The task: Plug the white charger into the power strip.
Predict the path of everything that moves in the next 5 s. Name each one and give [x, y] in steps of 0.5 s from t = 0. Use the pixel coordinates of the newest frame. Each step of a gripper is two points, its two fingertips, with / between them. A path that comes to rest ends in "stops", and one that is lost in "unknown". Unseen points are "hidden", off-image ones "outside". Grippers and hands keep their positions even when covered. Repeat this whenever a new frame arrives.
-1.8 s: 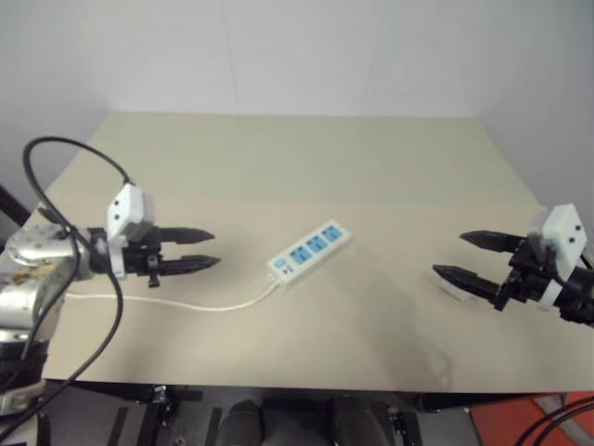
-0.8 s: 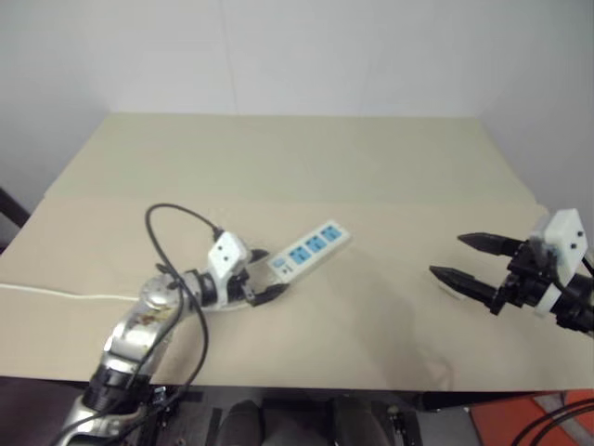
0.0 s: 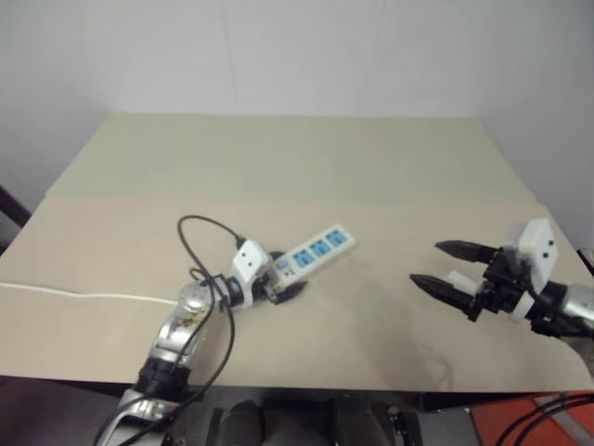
white power strip with blue sockets: [314, 256] [314, 256] [314, 258] [311, 263] [321, 284] [325, 287] stops
white charger: [461, 286] [461, 286] [461, 286] [461, 286] [461, 286] [461, 286] [463, 287] [466, 289] [442, 264] [402, 223] [359, 233]
left gripper: [286, 253]/[308, 282] [288, 252]/[310, 282] [285, 255]/[305, 280] [281, 256]/[298, 284] [292, 268]/[298, 302] [296, 270]/[301, 305] stops
right gripper: [434, 244]/[409, 276] [416, 246]/[394, 278] [418, 243]/[394, 275] [421, 234]/[397, 266] [430, 230]/[406, 262] [480, 221]/[452, 245] [466, 249]/[446, 269] [452, 278]/[441, 293] [424, 259]/[417, 269] [385, 215]/[381, 222] [345, 224]/[340, 233]

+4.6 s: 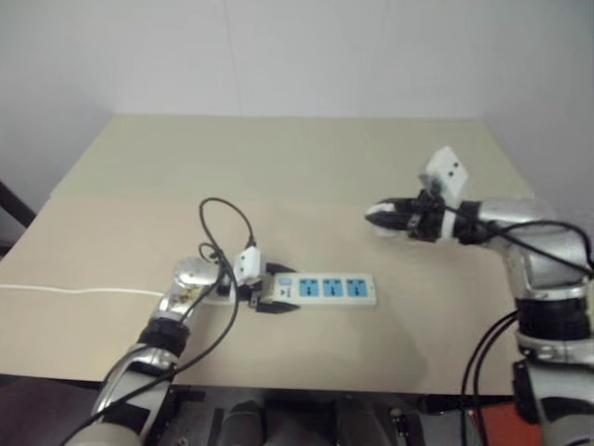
white charger: [384, 219] [353, 237] [322, 254] [297, 268] [301, 261] [300, 261] [299, 265] [299, 268] [301, 273] stops
right gripper: [368, 211]/[364, 217] [339, 228]/[334, 237] [309, 244]/[305, 256] [285, 257]/[281, 271] [288, 248]/[284, 258] [287, 249]/[283, 259] [287, 253]/[283, 264] [288, 257]/[284, 270] [290, 262]/[286, 276] [290, 264]/[286, 279] [290, 266]/[285, 282]

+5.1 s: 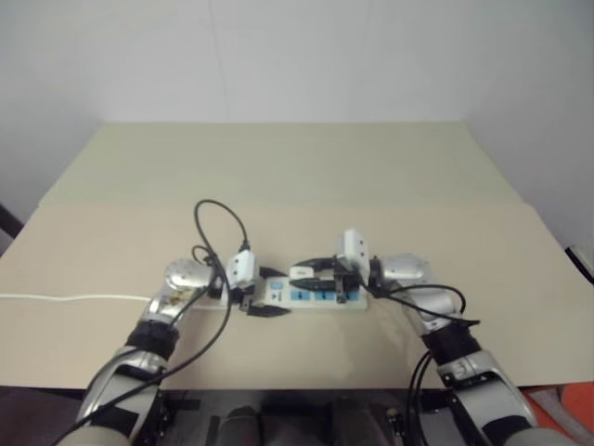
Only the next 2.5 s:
right gripper: [292, 266]/[289, 282] [291, 266]/[287, 283] [289, 267]/[285, 283] [296, 266]/[287, 297] [321, 263]/[314, 295] [363, 250]/[355, 285]

